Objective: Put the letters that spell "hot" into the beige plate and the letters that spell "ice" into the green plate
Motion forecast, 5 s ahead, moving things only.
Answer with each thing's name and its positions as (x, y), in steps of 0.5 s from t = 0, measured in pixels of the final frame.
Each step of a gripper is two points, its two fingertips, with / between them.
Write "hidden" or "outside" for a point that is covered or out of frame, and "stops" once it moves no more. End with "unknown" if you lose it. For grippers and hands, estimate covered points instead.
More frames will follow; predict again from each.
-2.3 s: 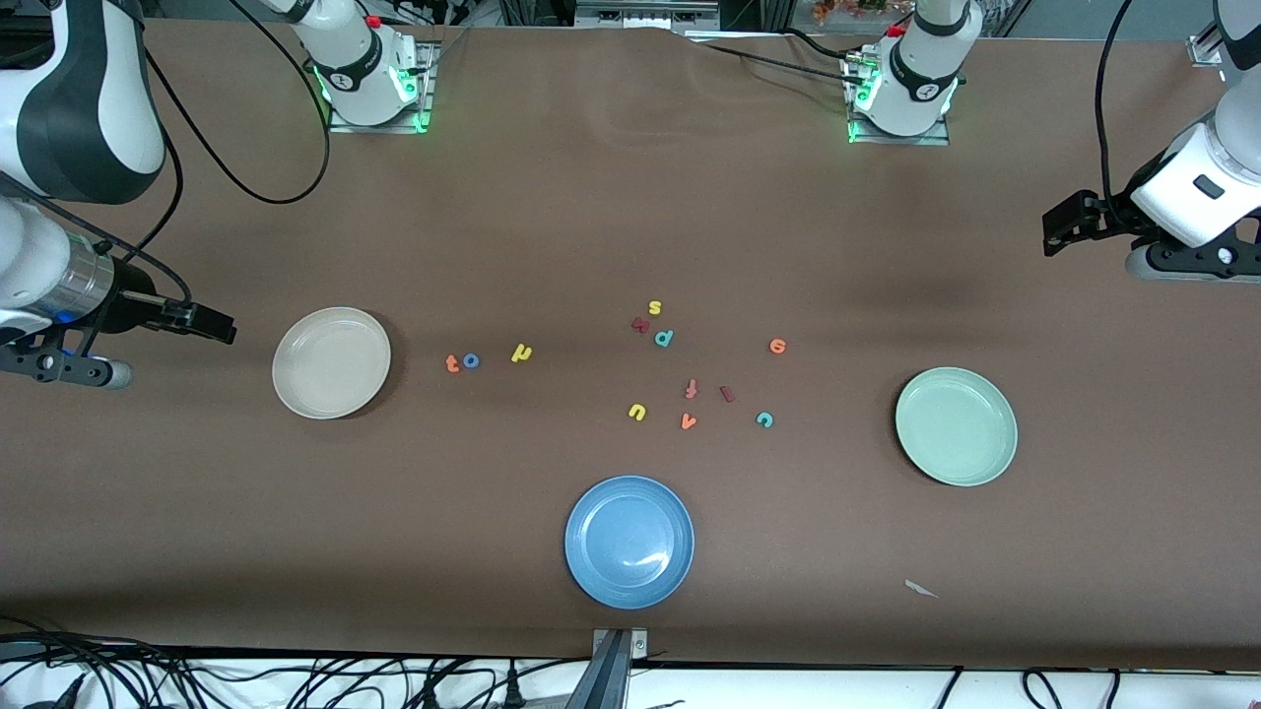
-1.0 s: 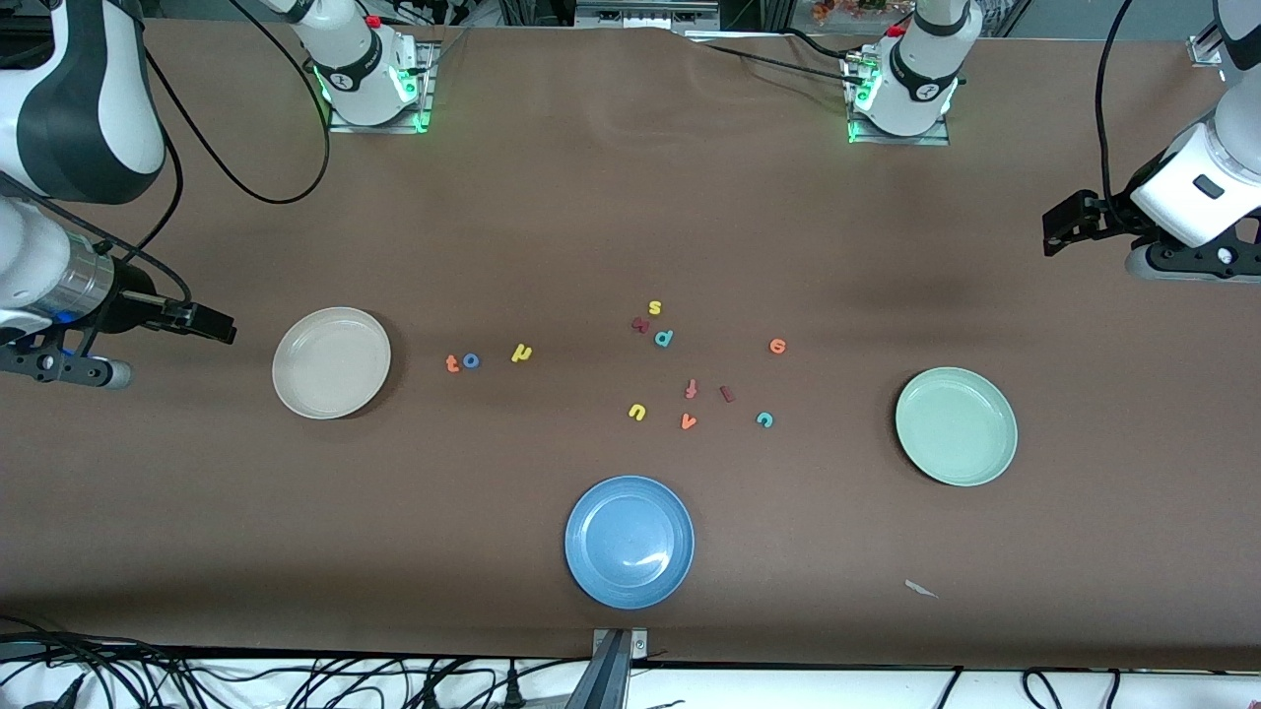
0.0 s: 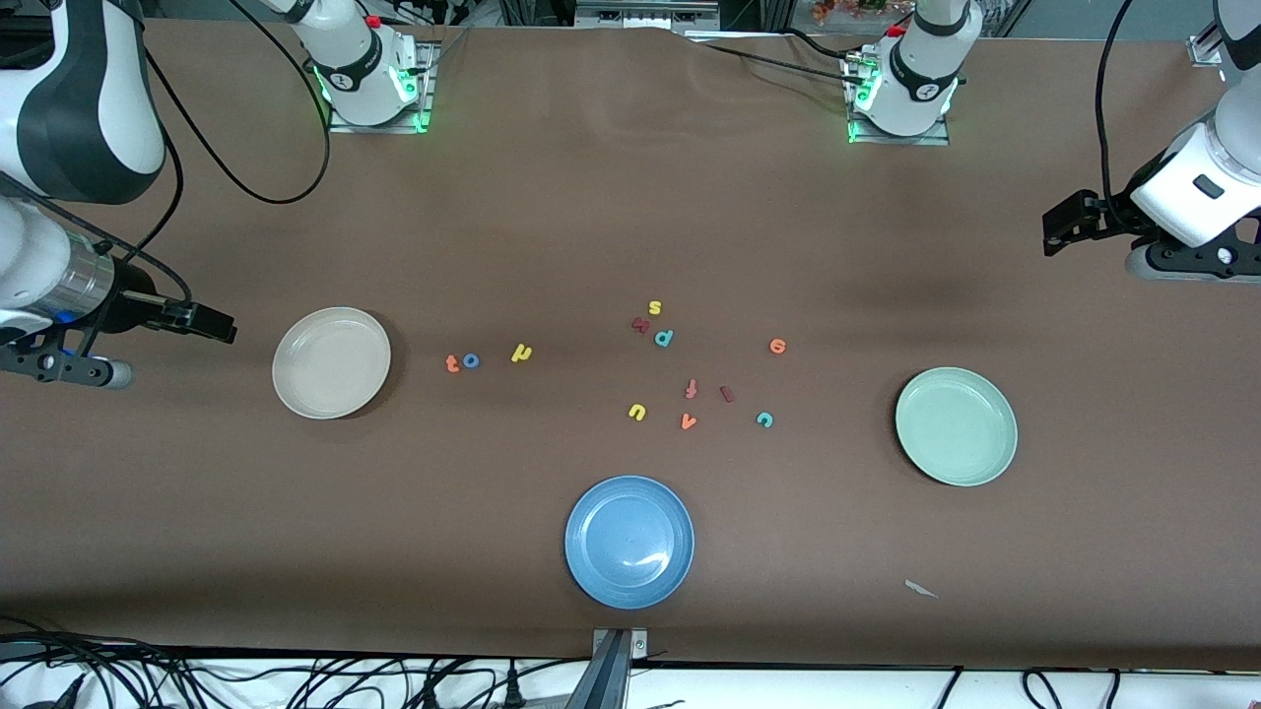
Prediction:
robot's left gripper: (1049, 248)/(1129, 252) (1047, 248)/(1127, 252) (1019, 247)/(1098, 254) (930, 263)/(1005, 270) (864, 285)/(931, 292) (787, 304)/(847, 309) (756, 321)/(810, 326) (753, 325)/(804, 331) (752, 332)/(801, 339) (750, 336)/(795, 341) (753, 337)/(788, 341)
robot's right gripper: (165, 324)/(231, 336) (172, 323)/(239, 334) (199, 322)/(265, 335) (278, 324)/(340, 342) (423, 349)/(481, 363) (469, 354)/(523, 365) (487, 347)/(536, 360) (496, 339)/(539, 351) (504, 342)/(537, 352) stops

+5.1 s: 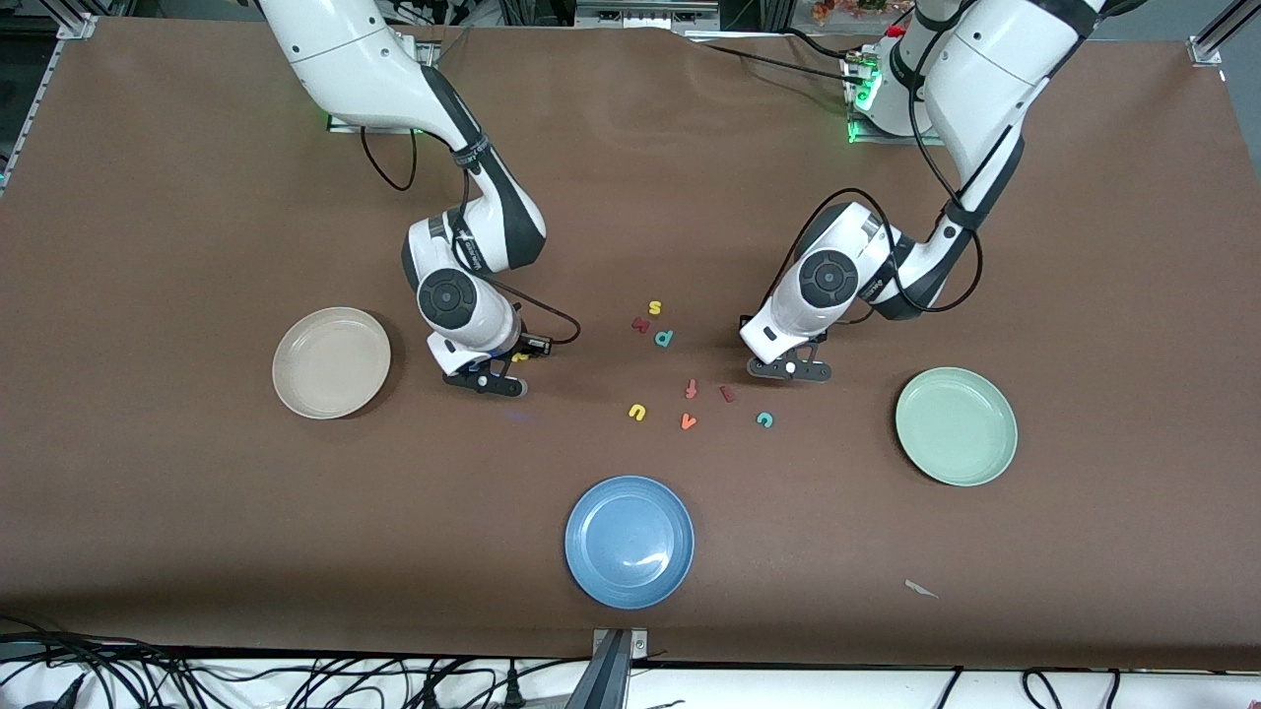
yellow letter h: (520, 353) (520, 353) (517, 356) (491, 355) hidden hidden hidden hidden hidden hidden (317, 360)
robot's left gripper: (754, 338)/(787, 341) (758, 339)/(784, 342) (762, 341)/(783, 343) (766, 342)/(782, 343) (767, 344)/(782, 345) (792, 361)/(808, 362) (859, 380)/(875, 382) (938, 392)/(955, 396) (941, 401)/(976, 412) (868, 396)/(924, 407) (793, 400)/(847, 403)
robot's right gripper: (512, 346)/(537, 351) (512, 349)/(536, 352) (517, 350)/(530, 352) (493, 347)/(507, 351) (369, 341)/(384, 346) (310, 345)/(324, 348) (299, 348)/(321, 351) (309, 348)/(360, 355) (396, 339)/(447, 346) (438, 348)/(480, 351) (451, 353)/(487, 355)

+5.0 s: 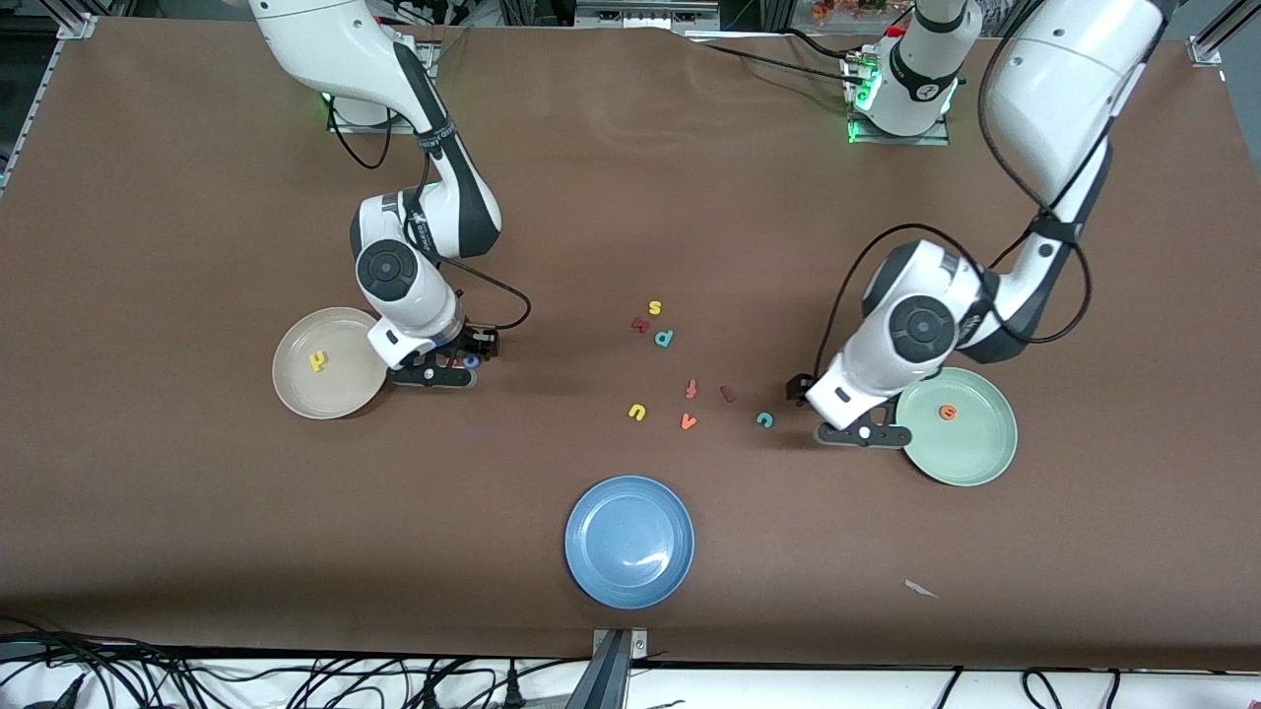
robot's left gripper: (799, 399)/(853, 402) (751, 409)/(802, 407) (737, 409)/(784, 407) (741, 410)/(782, 408) (745, 411)/(777, 409) (750, 412)/(774, 410) (755, 412)/(774, 411) (758, 412)/(773, 411) (764, 419)/(778, 418) (816, 413)/(831, 414) (893, 410)/(909, 413)
robot's right gripper: (451, 353)/(487, 355) (461, 357)/(495, 358) (462, 358)/(491, 358) (463, 359)/(488, 358) (465, 360)/(485, 358) (468, 360)/(483, 359) (437, 357)/(453, 357) (368, 351)/(384, 352) (327, 348)/(342, 350) (310, 347)/(348, 351) (370, 353)/(423, 349)

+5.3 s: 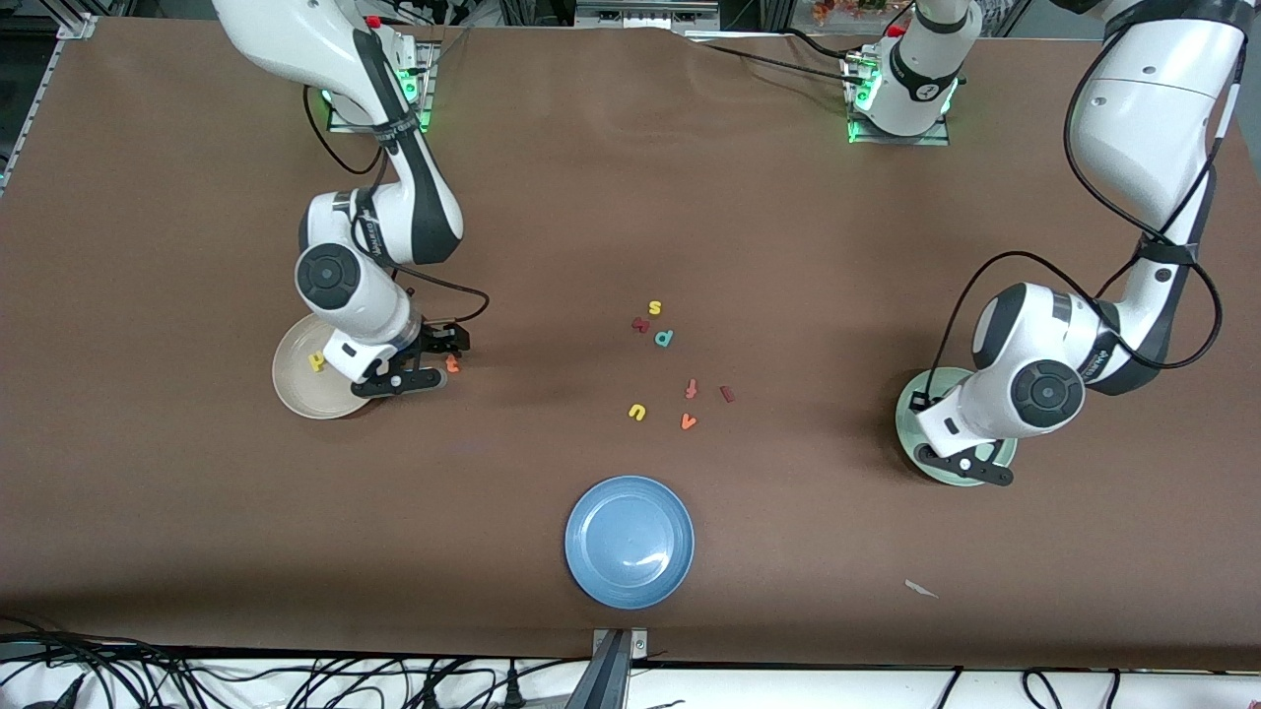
robot's left gripper: (928, 413)/(944, 418) (958, 421)/(990, 435) (875, 413)/(930, 426) (779, 389)/(833, 388) (721, 381)/(770, 366) (708, 393)/(750, 375) (706, 392)/(737, 379) (708, 393)/(732, 383) (716, 393)/(731, 387) (721, 392)/(726, 390) (769, 408)/(774, 406)
robot's right gripper: (405, 359)/(457, 352) (426, 364)/(467, 357) (441, 365)/(471, 359) (449, 363)/(464, 361) (447, 363)/(456, 362) (350, 349)/(360, 350) (346, 337)/(355, 338) (338, 338)/(348, 339) (334, 339)/(344, 340) (338, 338)/(348, 339) (342, 338)/(369, 339)

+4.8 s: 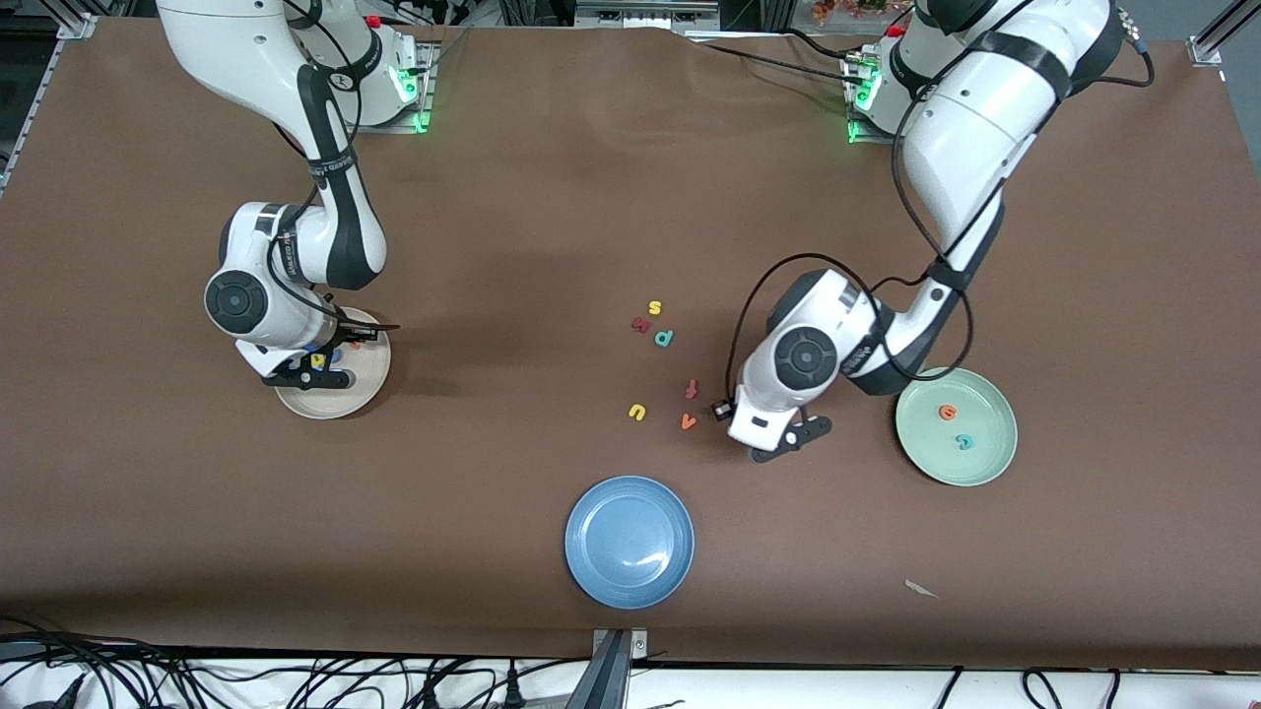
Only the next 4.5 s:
robot's left gripper: (738, 404)/(743, 402) (829, 408)/(834, 407) (932, 418)/(938, 418) (944, 418)/(985, 424) (949, 415)/(1007, 421) (979, 400)/(1039, 401) (1010, 351)/(1075, 350) (1029, 291)/(1099, 291) (1057, 241)/(1134, 242) (1056, 245)/(1131, 246)
robot's right gripper: (350, 337)/(363, 337) (312, 347)/(363, 350) (214, 334)/(275, 342) (150, 311)/(219, 320) (162, 312)/(232, 320) (153, 312)/(223, 320) (139, 316)/(207, 324) (119, 314)/(191, 321) stops

